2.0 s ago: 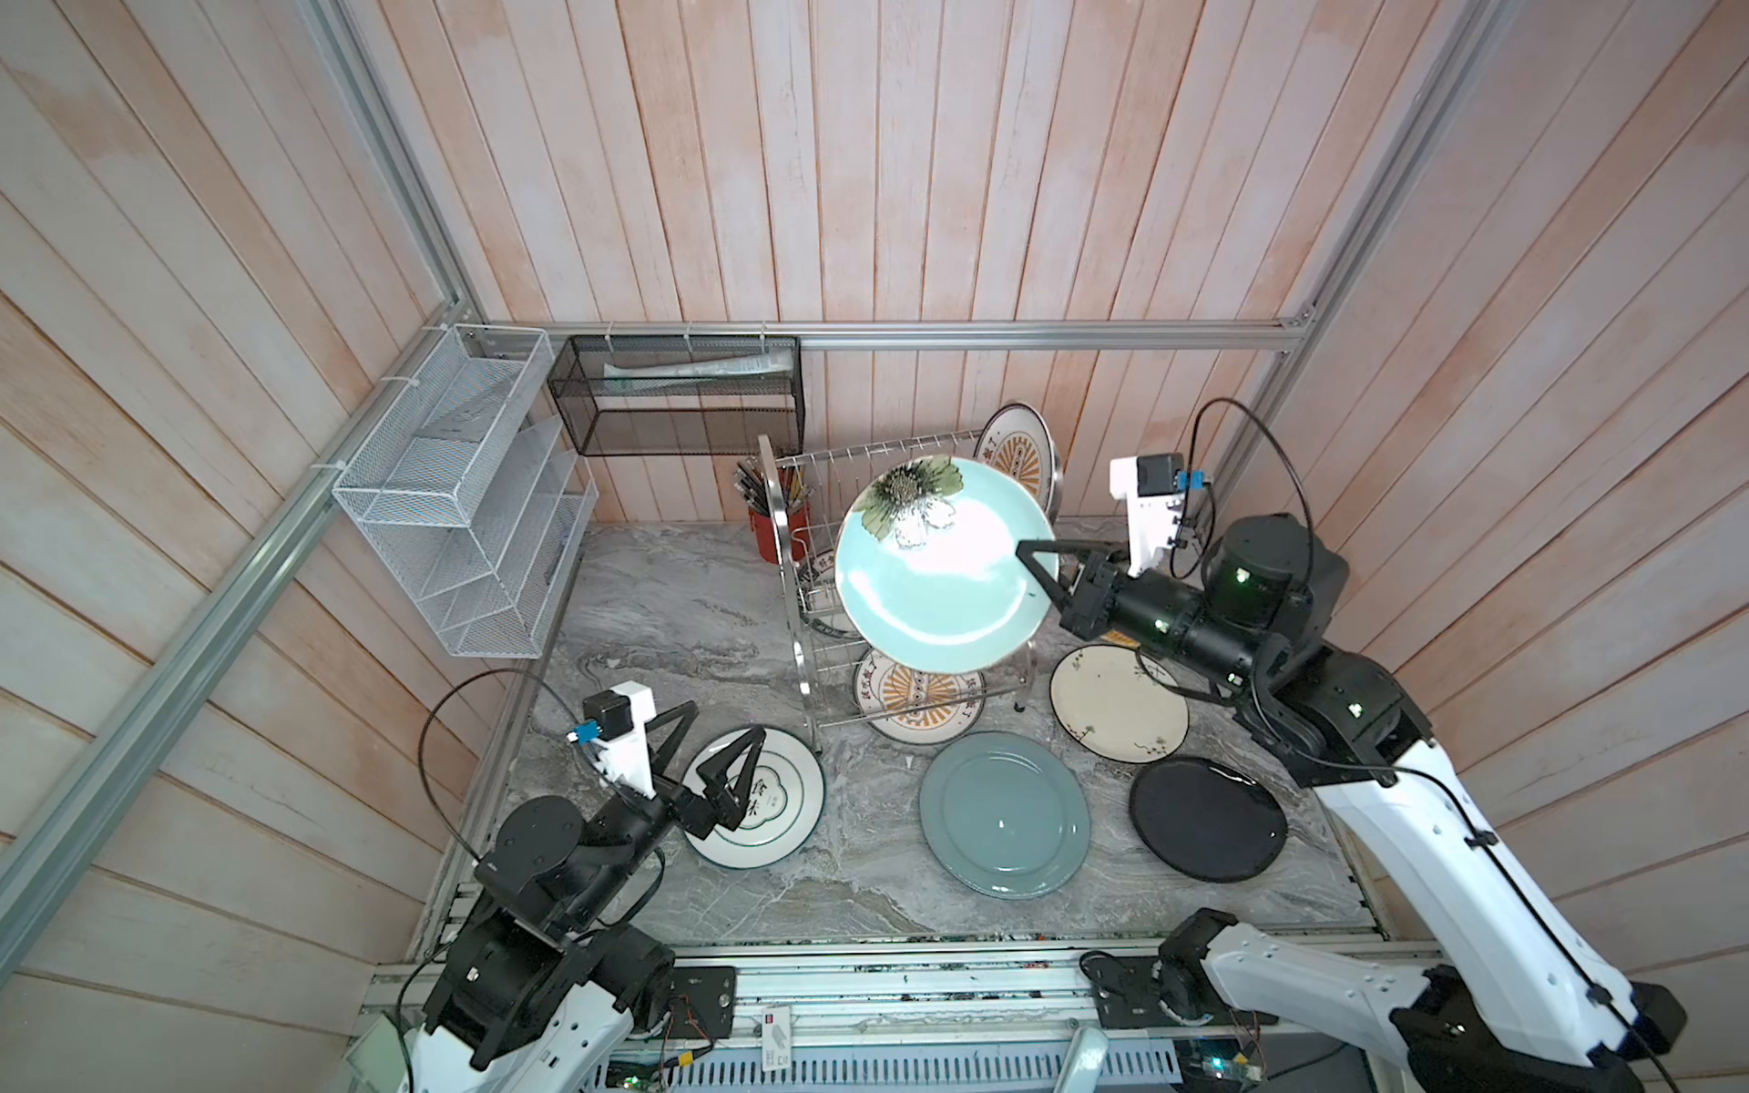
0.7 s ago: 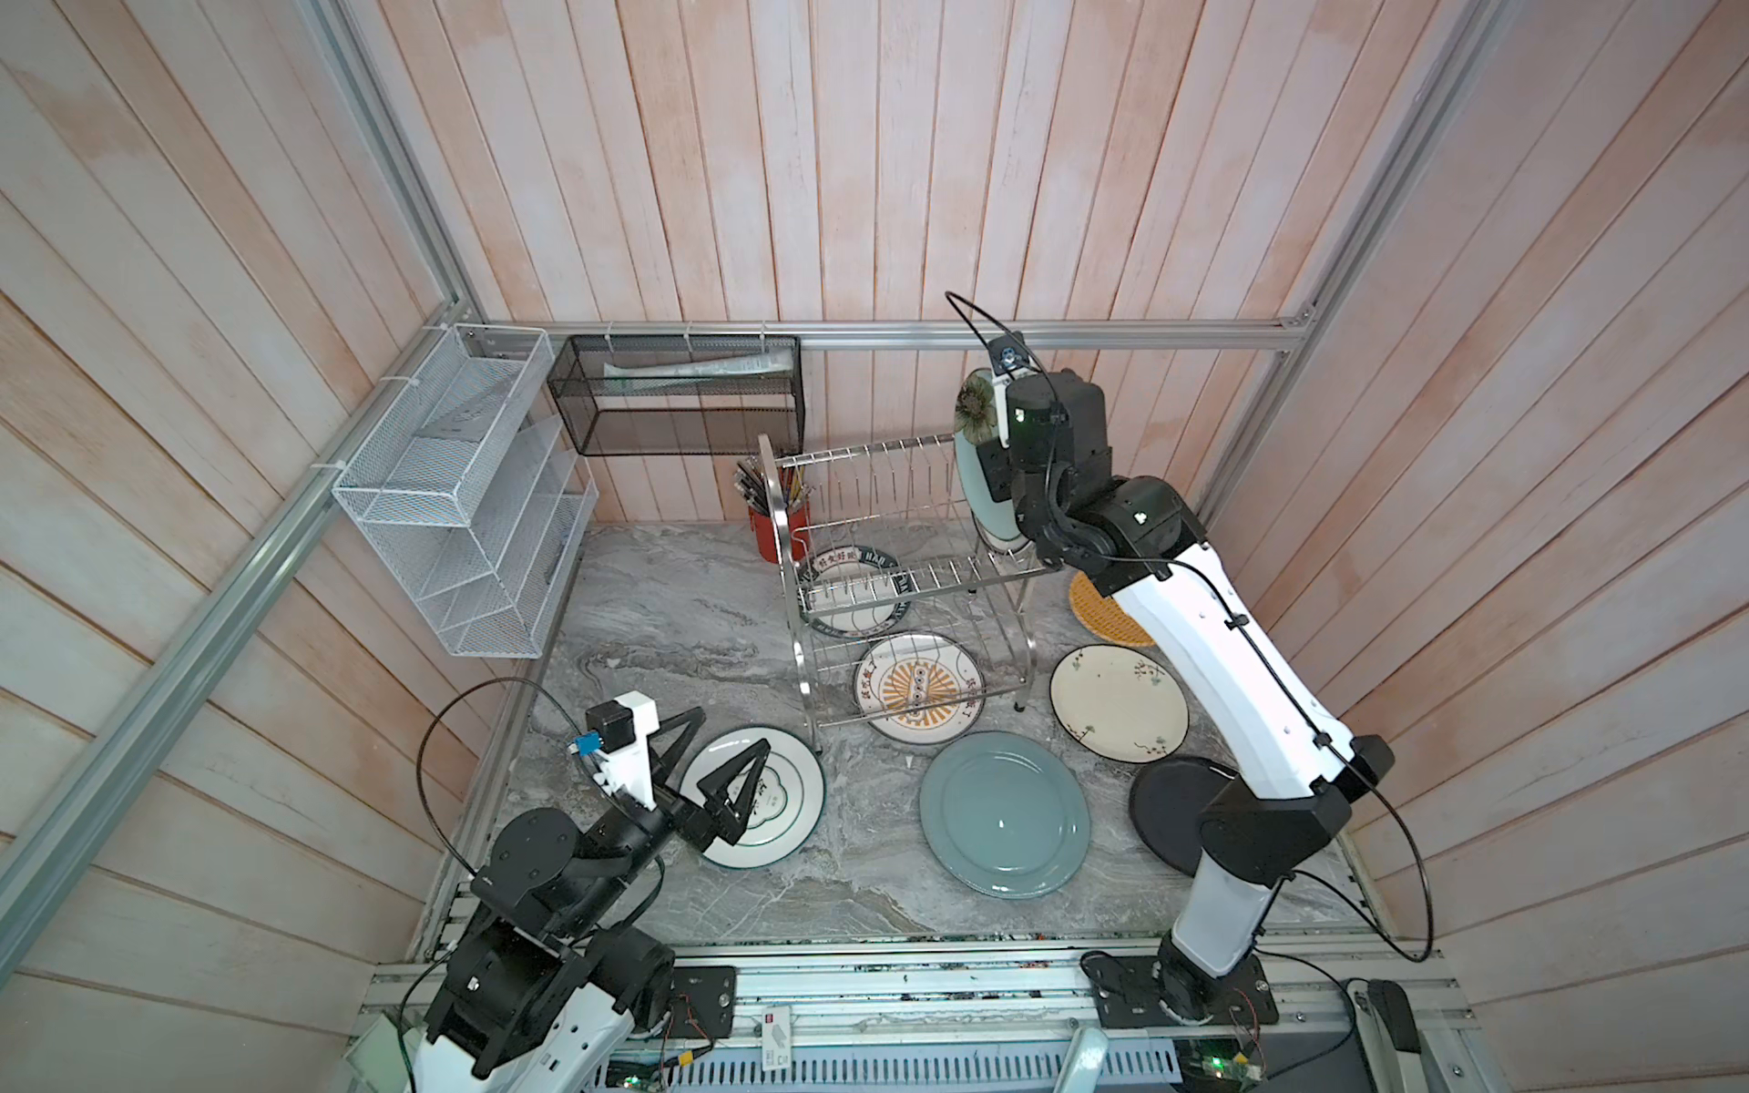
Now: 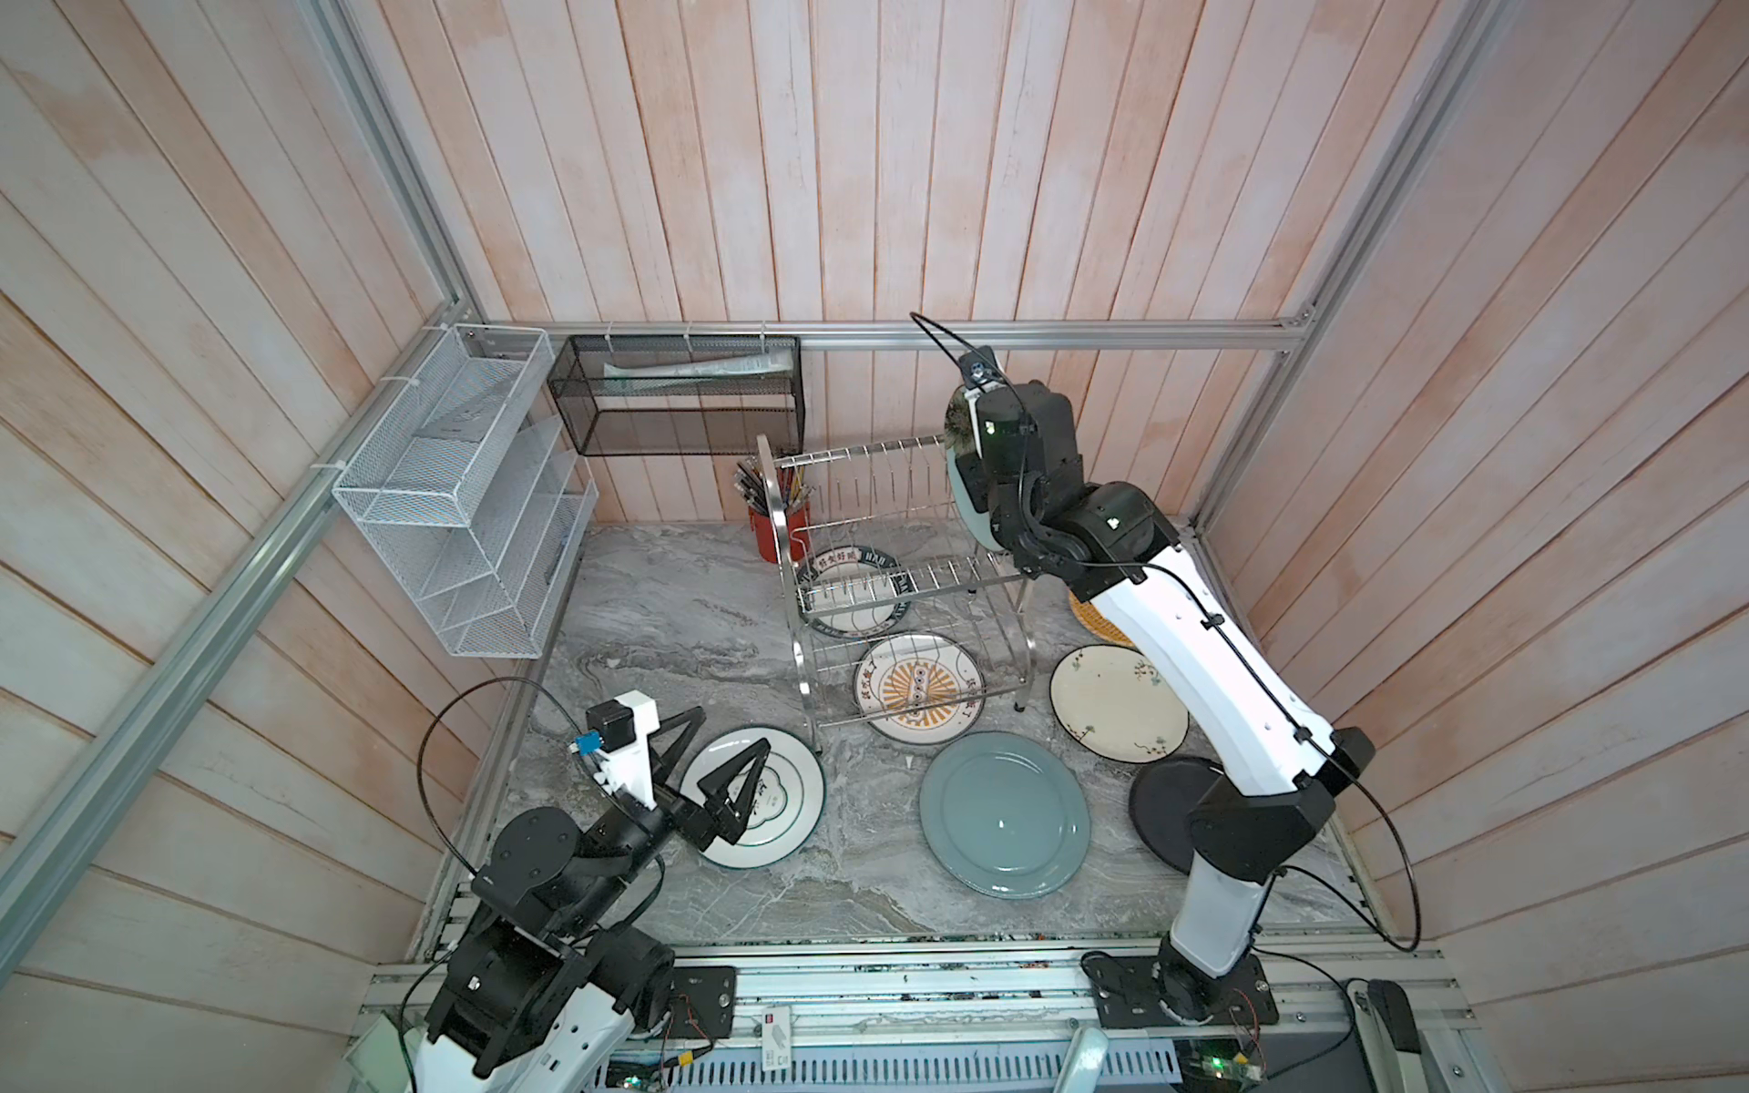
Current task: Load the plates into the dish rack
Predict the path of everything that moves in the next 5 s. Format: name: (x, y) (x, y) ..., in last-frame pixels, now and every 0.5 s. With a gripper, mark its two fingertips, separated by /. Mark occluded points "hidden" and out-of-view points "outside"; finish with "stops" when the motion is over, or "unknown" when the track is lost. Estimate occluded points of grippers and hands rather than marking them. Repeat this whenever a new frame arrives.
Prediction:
robot's left gripper: (705, 712)/(767, 743) (706, 711)/(768, 742) (708, 711)/(770, 744) (708, 711)/(770, 744) (708, 711)/(770, 743) (708, 711)/(770, 743) (708, 711)/(770, 742) (710, 710)/(772, 741) (716, 713)/(777, 736) (715, 774)/(769, 750) (679, 853)/(721, 795)
robot's right gripper: (1004, 431)/(1009, 429) (996, 437)/(1000, 436) (1000, 441)/(1004, 440) (986, 441)/(1010, 434) (980, 440)/(1016, 429) (981, 436)/(1026, 423) (983, 431)/(1031, 418) (983, 414)/(1062, 397) (1004, 609)/(1080, 576) (930, 779)/(967, 726) (916, 802)/(945, 746)

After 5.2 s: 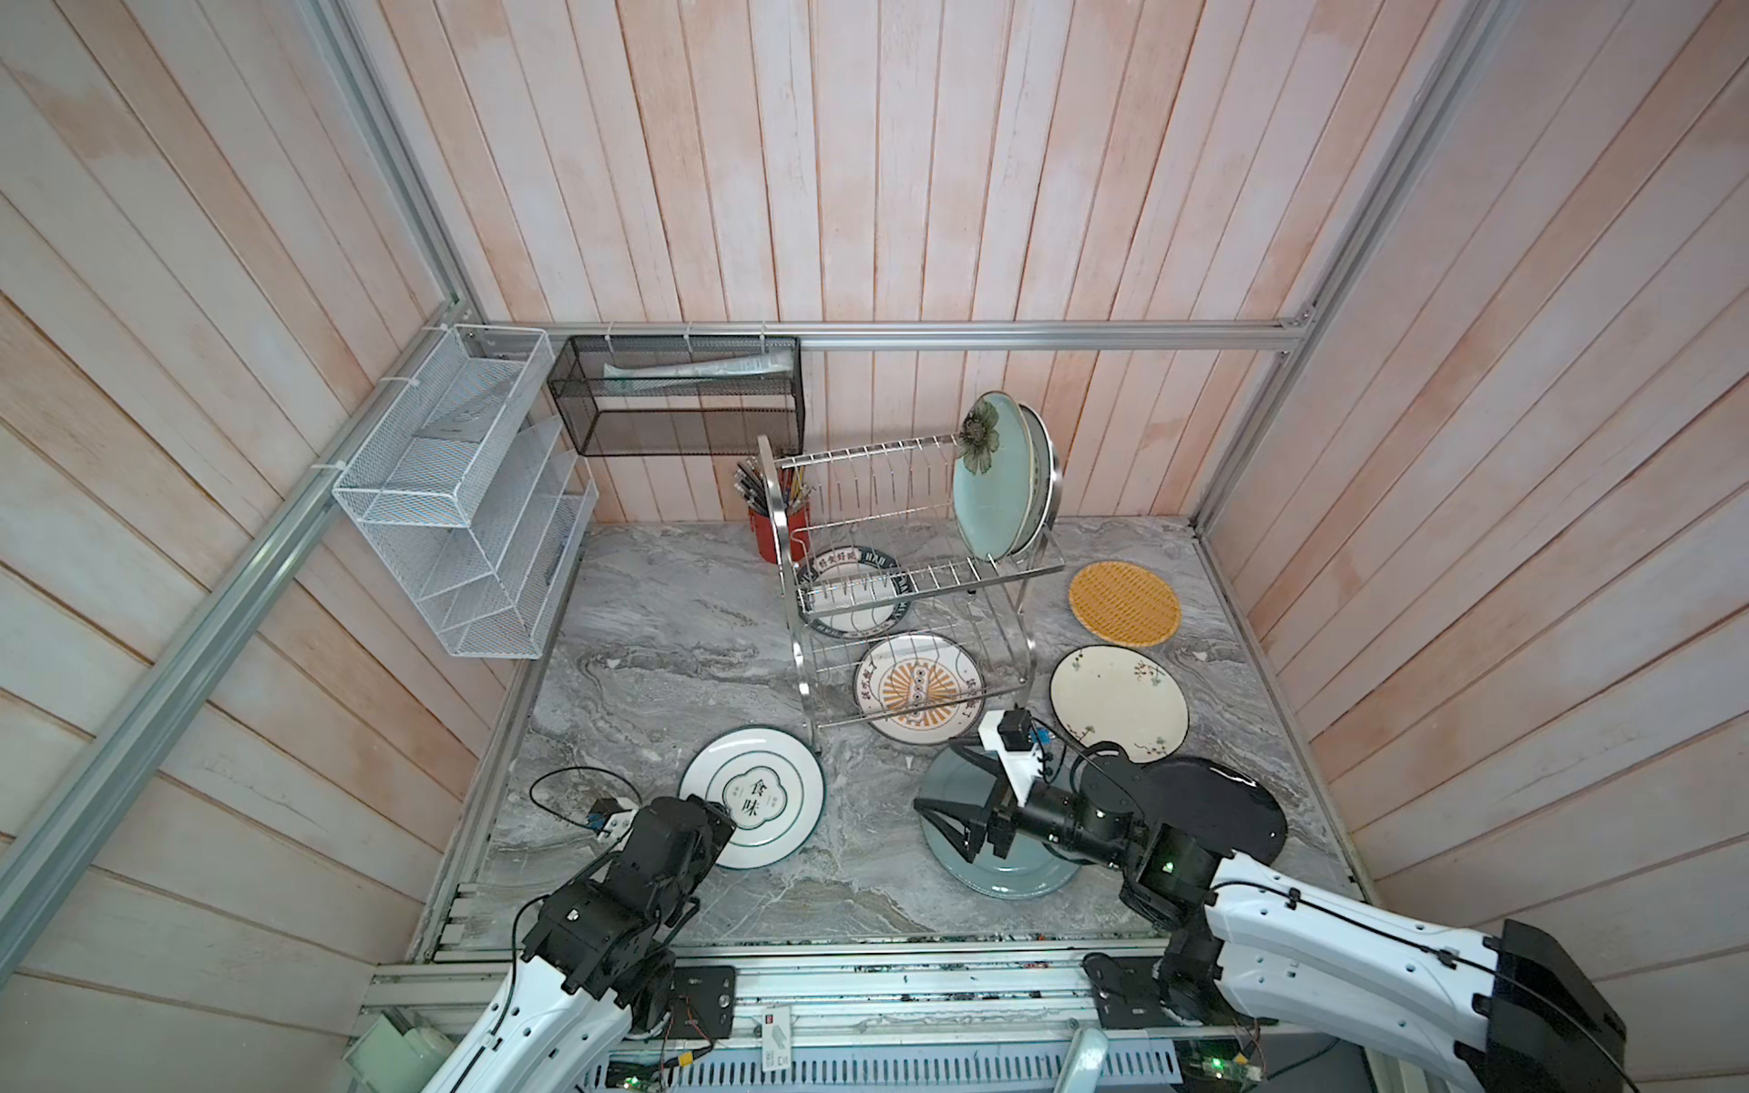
white plate with Chinese characters: (752, 795) (752, 795) (742, 783) (706, 757) (684, 732) (846, 724) (909, 720) (942, 719) (943, 719) (947, 719) (961, 700)
robot's left gripper: (681, 871)/(721, 809) (714, 857)/(733, 817) (724, 846)/(728, 835) (701, 837)/(702, 834) (642, 789)/(644, 786) (790, 747)/(793, 746) (875, 719)/(877, 719) (877, 717)/(879, 717) (880, 718)/(882, 718) (882, 717)/(883, 717) (857, 705)/(889, 717)
robot's right gripper: (916, 799)/(945, 743) (911, 797)/(943, 745) (913, 794)/(945, 742) (913, 790)/(948, 740) (915, 781)/(953, 737) (983, 714)/(1027, 706) (1028, 700)/(1064, 703) (985, 725)/(1006, 721) (989, 727)/(996, 727) (996, 727)/(997, 727) (1018, 708)/(1018, 708)

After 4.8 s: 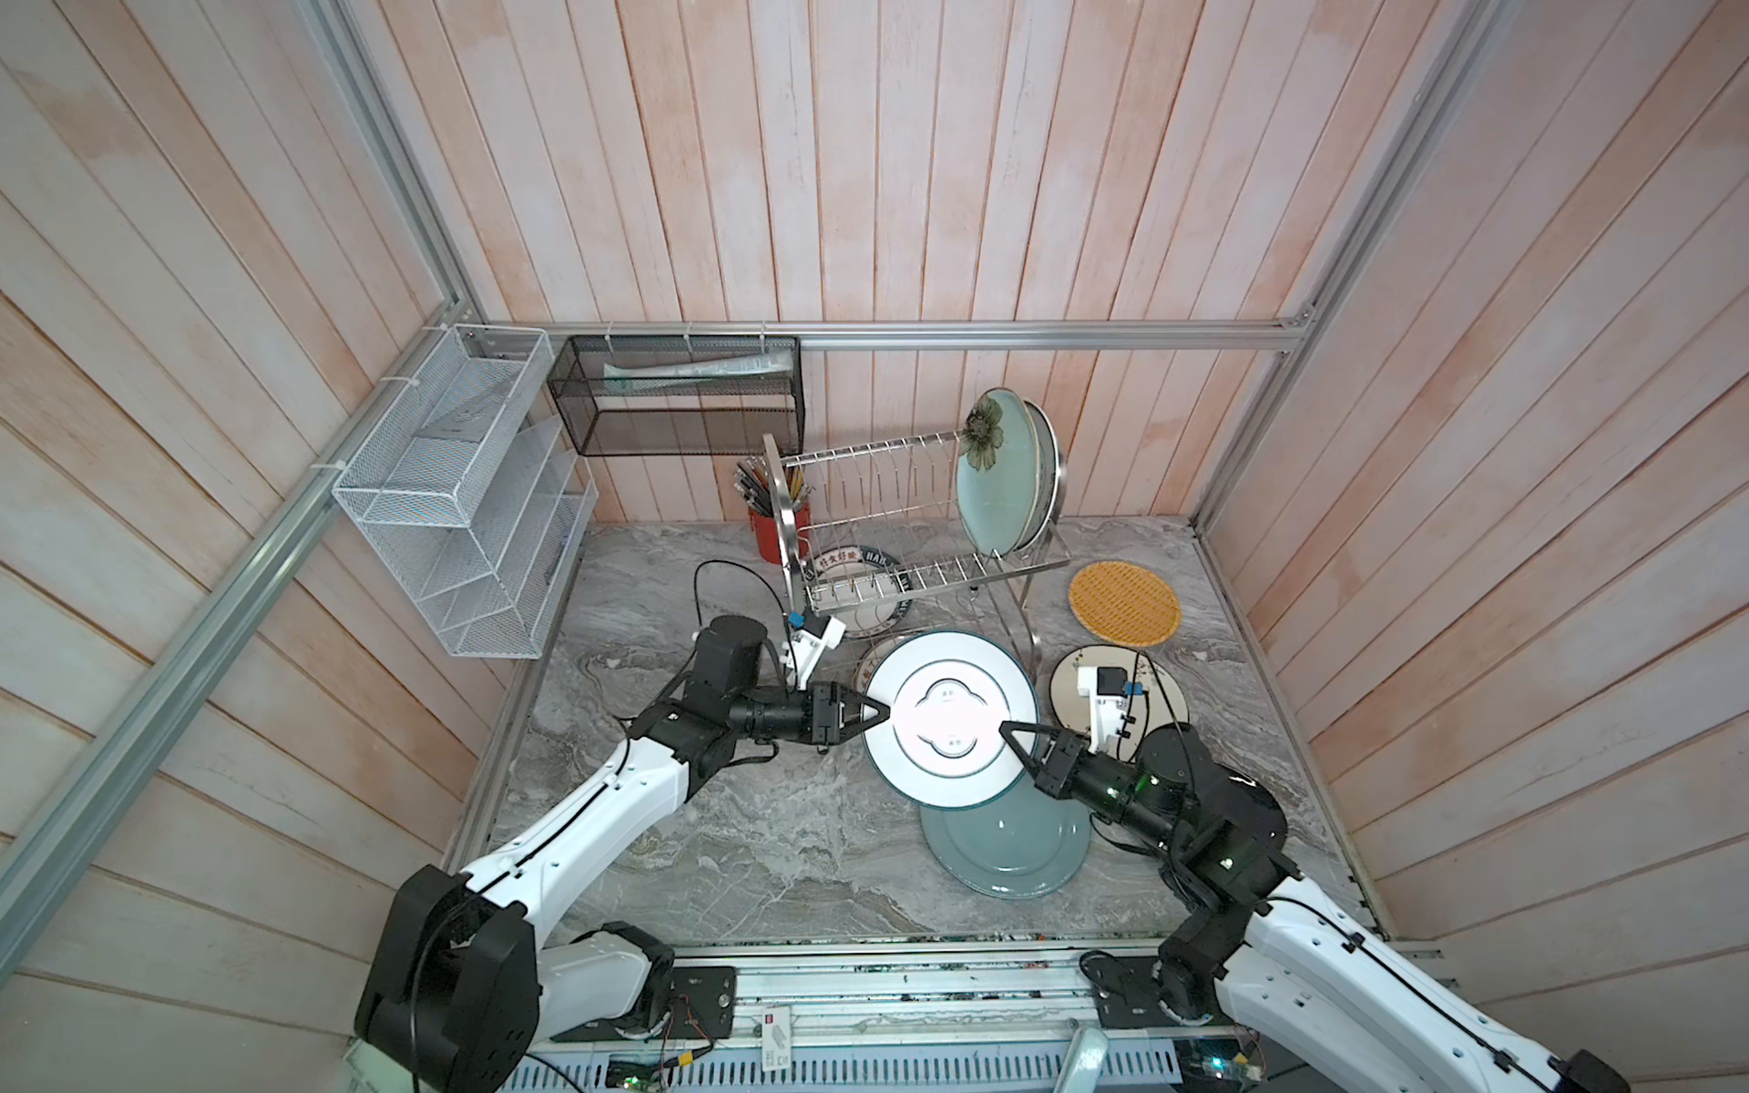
white plate with Chinese characters: (948, 719) (976, 678) (1003, 577) (996, 456) (977, 421) (968, 434) (963, 451) (962, 462) stops
robot's left gripper: (874, 713)/(889, 714) (839, 682)/(870, 720) (760, 678)/(811, 718) (705, 701)/(768, 718) stops
robot's right gripper: (1002, 724)/(1003, 724) (1032, 688)/(1034, 688) (1067, 595)/(1069, 595) (1060, 440)/(1063, 441) (1019, 422)/(1023, 421) (1007, 432)/(1010, 431) (1002, 449)/(1005, 449) (994, 458)/(997, 458) (990, 460)/(993, 459) (991, 469)/(995, 469) (985, 480)/(996, 478)

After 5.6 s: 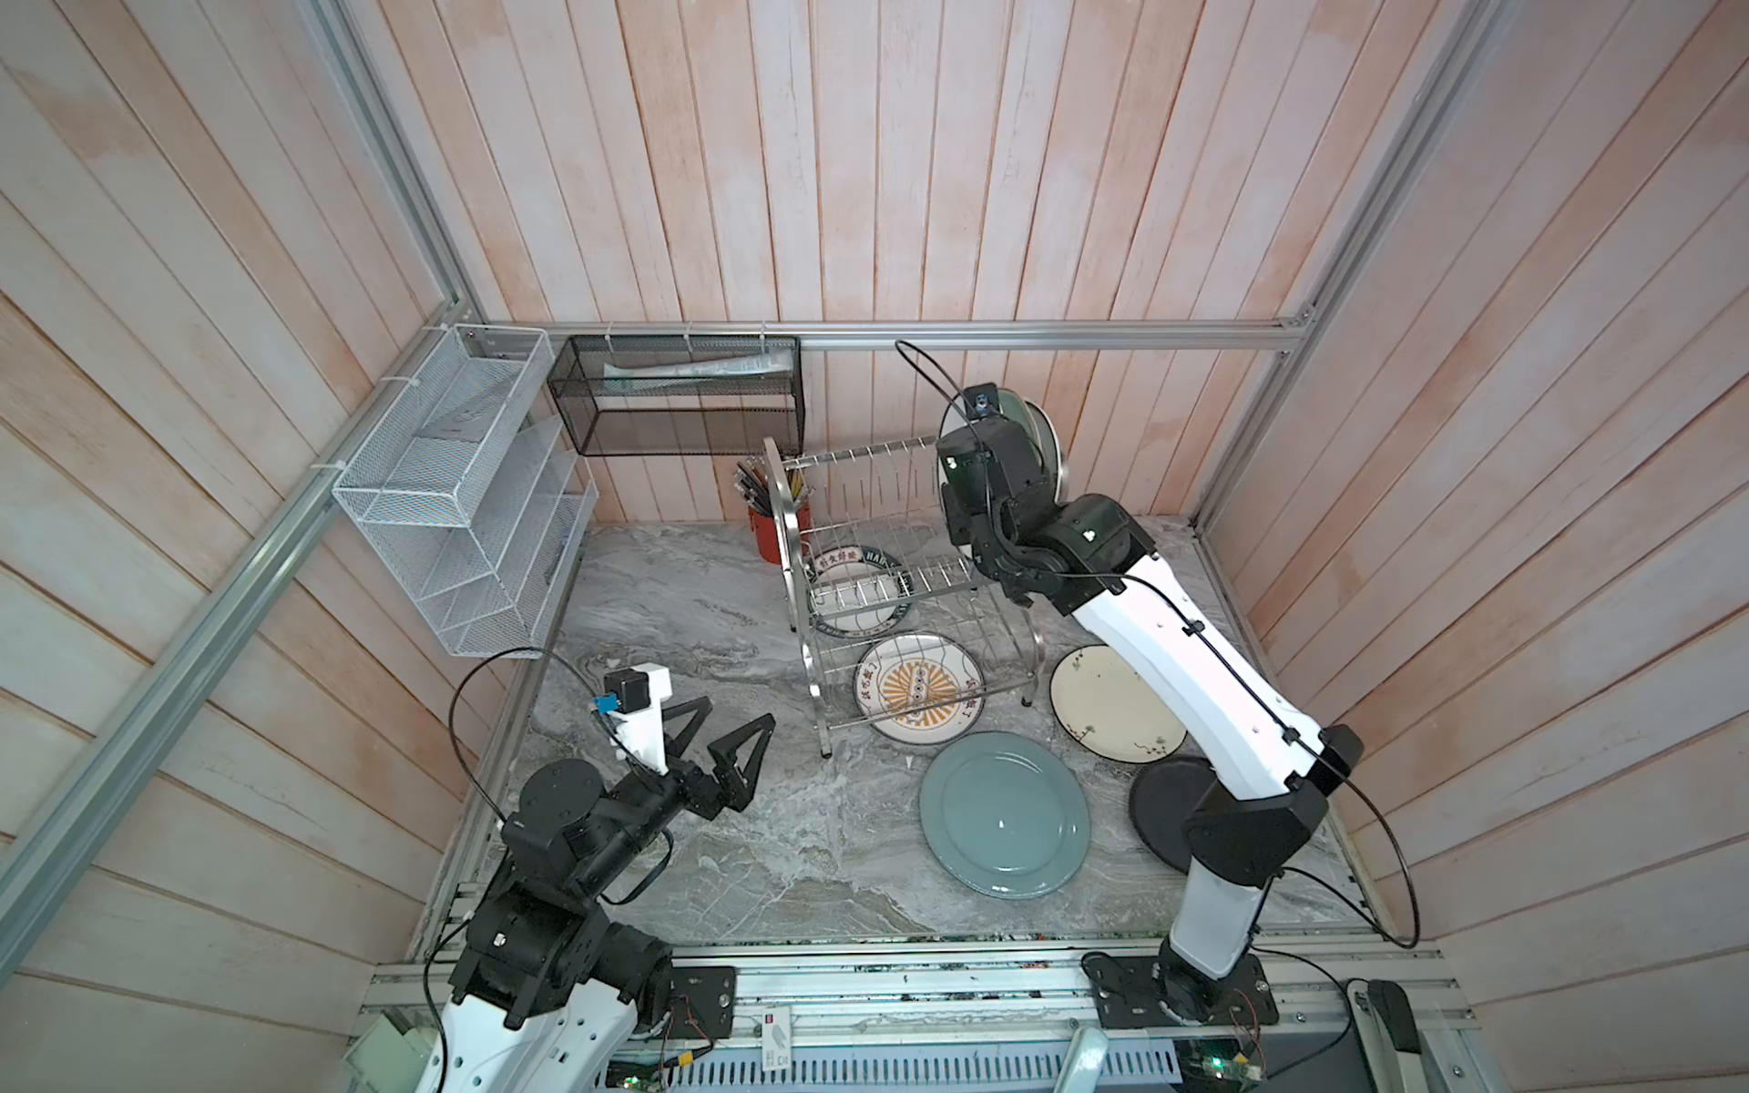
robot's left gripper: (711, 701)/(772, 719) (711, 701)/(772, 719) (712, 702)/(772, 720) (714, 702)/(773, 721) (716, 703)/(775, 723) (716, 703)/(775, 723) (716, 703)/(775, 723) (716, 703)/(775, 723) (716, 703)/(775, 723) (719, 703)/(778, 721) (774, 746)/(816, 757)
robot's right gripper: (971, 481)/(1007, 475) (975, 448)/(1030, 441) (980, 447)/(1024, 440) (999, 444)/(1015, 442) (1006, 445)/(1011, 444) (1006, 440)/(1010, 439) (1009, 436)/(1014, 435) (989, 456)/(1006, 453) (983, 445)/(1029, 437) (1026, 481)/(1109, 471) (1052, 636)/(1124, 629)

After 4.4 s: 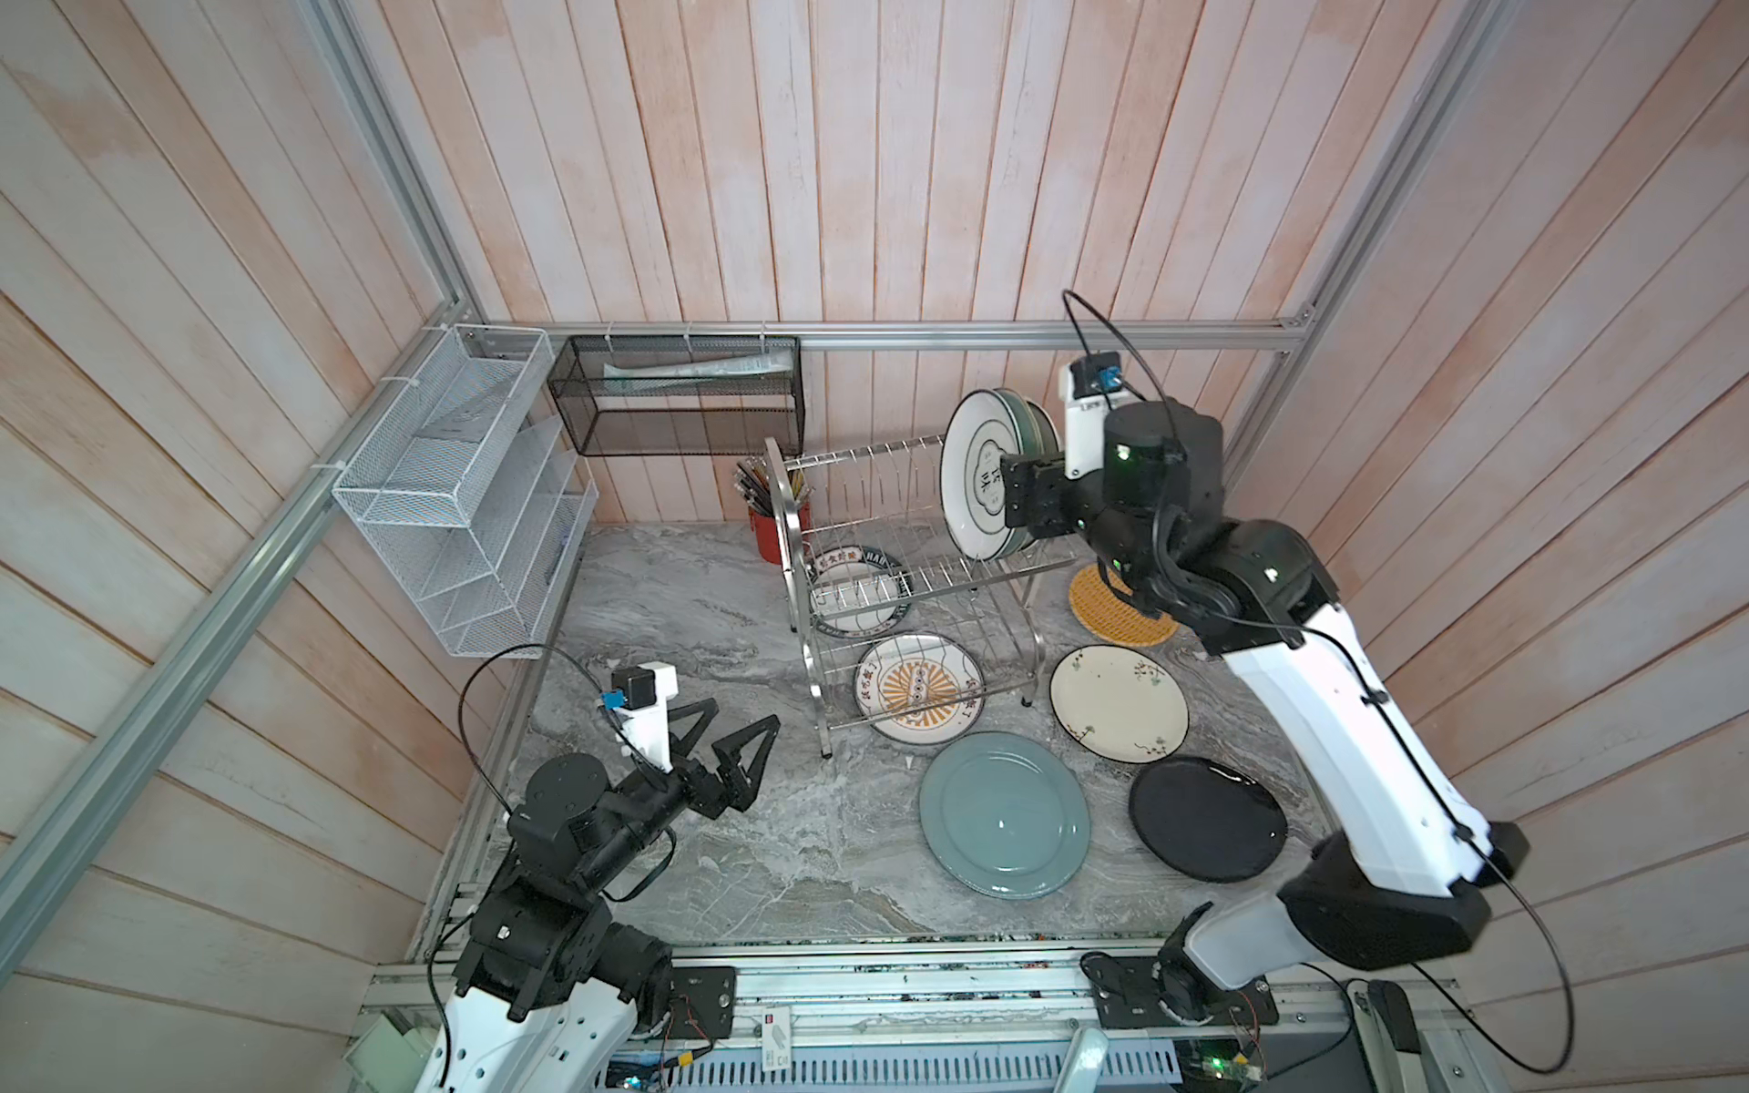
large grey-green plate: (1003, 814) (1003, 814) (1003, 814) (1003, 814) (1003, 814) (1003, 814) (1003, 814) (1011, 809) (985, 826) (959, 840) (940, 832)
robot's left gripper: (718, 703)/(777, 721) (759, 725)/(807, 742) (812, 822)/(847, 825) (874, 875)/(921, 872) (912, 849)/(947, 833) (936, 841)/(955, 825) (942, 837)/(953, 824) (950, 825)/(951, 824) (926, 840)/(927, 838) (900, 862)/(901, 860) (868, 861)/(869, 859)
robot's right gripper: (1001, 462)/(1080, 450) (1056, 611)/(1130, 603) (1022, 690)/(1085, 683) (1010, 700)/(1063, 696) (1003, 715)/(1050, 712) (996, 723)/(1038, 718) (996, 726)/(1037, 722) (994, 730)/(1034, 725) (994, 730)/(1034, 725) (995, 718)/(1037, 716) (1018, 682)/(1057, 685)

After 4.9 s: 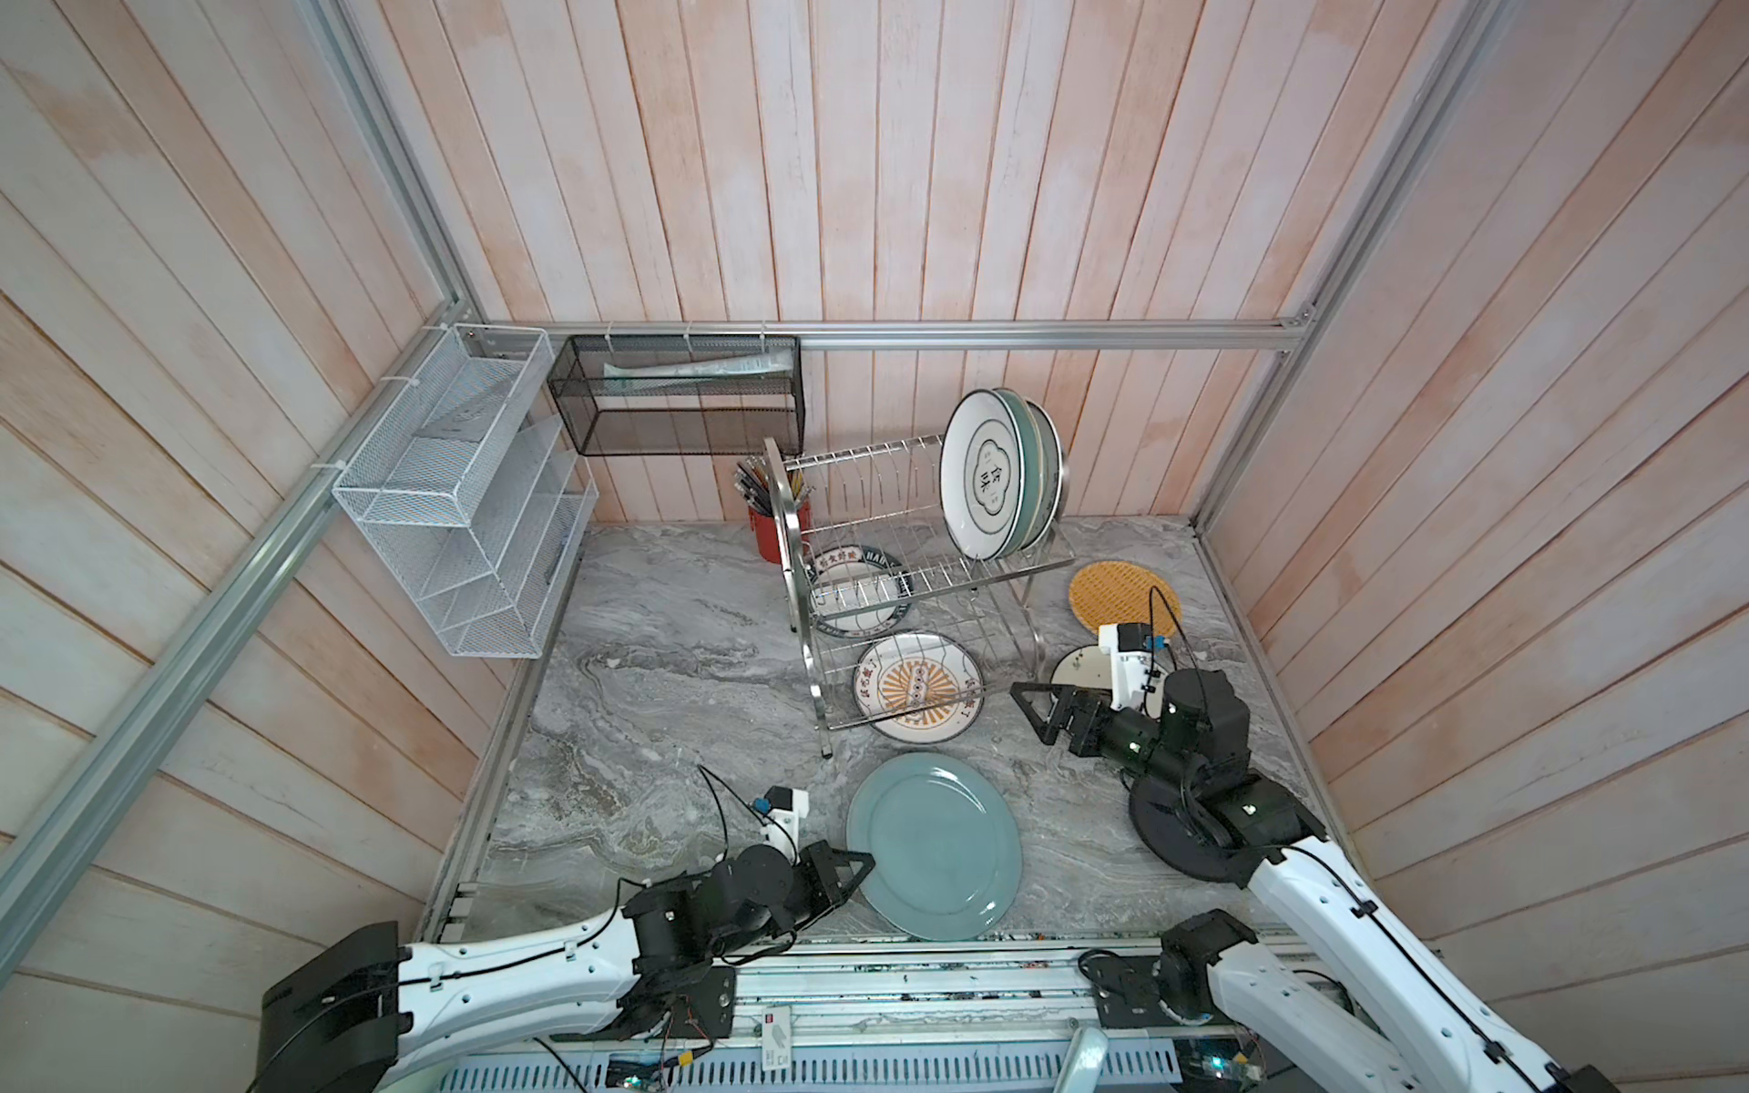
large grey-green plate: (935, 844) (959, 784) (960, 760) (961, 735) (962, 716) (984, 716) (1096, 664) (1201, 584) (1208, 438) (1084, 354) (959, 407)
robot's left gripper: (870, 862)/(872, 861) (892, 805)/(893, 804) (884, 753)/(885, 752) (895, 748)/(896, 747) (891, 738)/(892, 737) (856, 736)/(878, 717) (761, 703)/(807, 707) (730, 702)/(798, 714) (711, 721)/(781, 738) (696, 726)/(764, 746) (699, 735)/(758, 775)
robot's right gripper: (1015, 687)/(1054, 690) (1033, 673)/(1068, 678) (1029, 688)/(1051, 691) (1019, 712)/(1028, 715) (1019, 716)/(1021, 717) (1040, 714)/(1041, 715) (1149, 675)/(1151, 676) (1256, 633)/(1259, 635) (1301, 467)/(1305, 468) (1098, 358)/(1102, 358) (1002, 402)/(1006, 402)

